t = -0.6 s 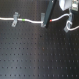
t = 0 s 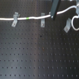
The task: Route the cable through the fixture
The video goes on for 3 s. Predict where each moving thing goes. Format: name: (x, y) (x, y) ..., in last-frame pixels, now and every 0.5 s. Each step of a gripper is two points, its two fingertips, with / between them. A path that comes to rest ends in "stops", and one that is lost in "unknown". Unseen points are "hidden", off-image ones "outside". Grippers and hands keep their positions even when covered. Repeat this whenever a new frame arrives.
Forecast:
white cable with colored bands: (46, 16) (46, 17) (47, 21) (47, 21) (47, 21) (46, 21) (45, 21)
robot gripper: (78, 16)/(78, 16) outside outside outside (74, 16)/(75, 16) (69, 16)/(71, 16) (65, 16)/(66, 16)

